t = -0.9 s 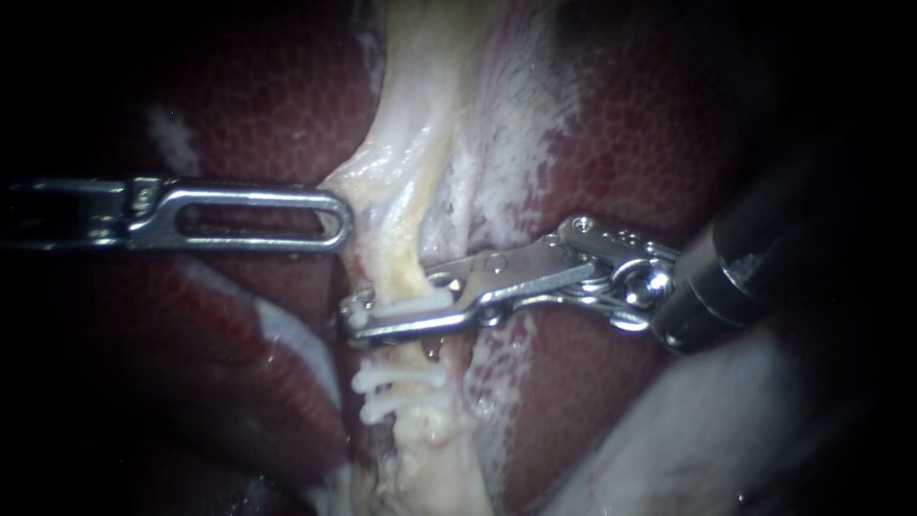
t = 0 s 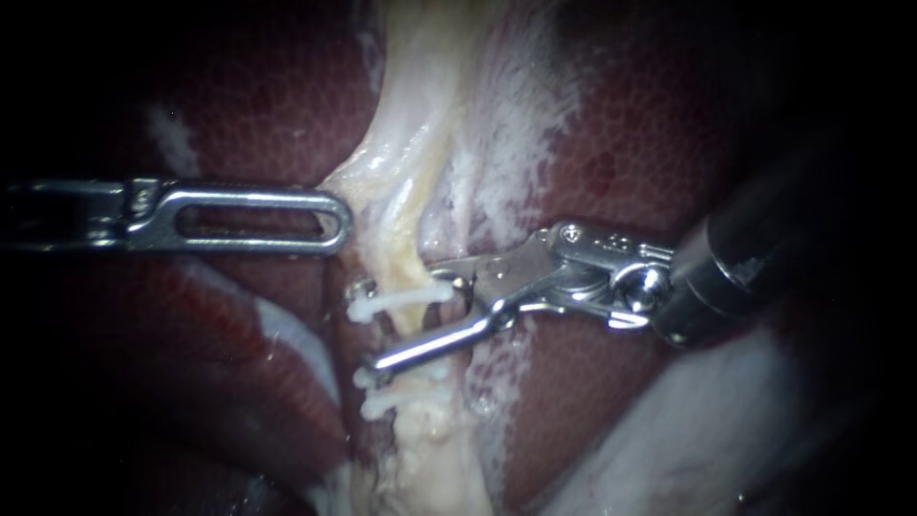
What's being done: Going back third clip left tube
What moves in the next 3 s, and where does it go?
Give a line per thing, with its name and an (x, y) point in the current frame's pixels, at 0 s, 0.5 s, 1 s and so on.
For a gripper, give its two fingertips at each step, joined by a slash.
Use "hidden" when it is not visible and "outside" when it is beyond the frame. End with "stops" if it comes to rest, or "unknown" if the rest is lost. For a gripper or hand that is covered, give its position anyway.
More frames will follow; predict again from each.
white plastic clip: (403, 301) (399, 297) (397, 297) (397, 302) (400, 302) (410, 302) (421, 302)
pale yellowish tissue tube: (400, 284) (396, 281) (394, 281) (396, 284) (400, 284) (409, 284) (419, 284)
left gripper: (352, 221)/(348, 228) (350, 222)/(346, 229) (350, 222)/(345, 229) (347, 219)/(342, 226) (351, 219)/(347, 226) (365, 223)/(360, 230) (379, 226)/(373, 234)
right gripper: (352, 291)/(371, 373) (380, 270)/(396, 359) (393, 264)/(408, 357) (484, 258)/(512, 350) (569, 232)/(596, 331) (564, 235)/(591, 334) (559, 238)/(585, 337)

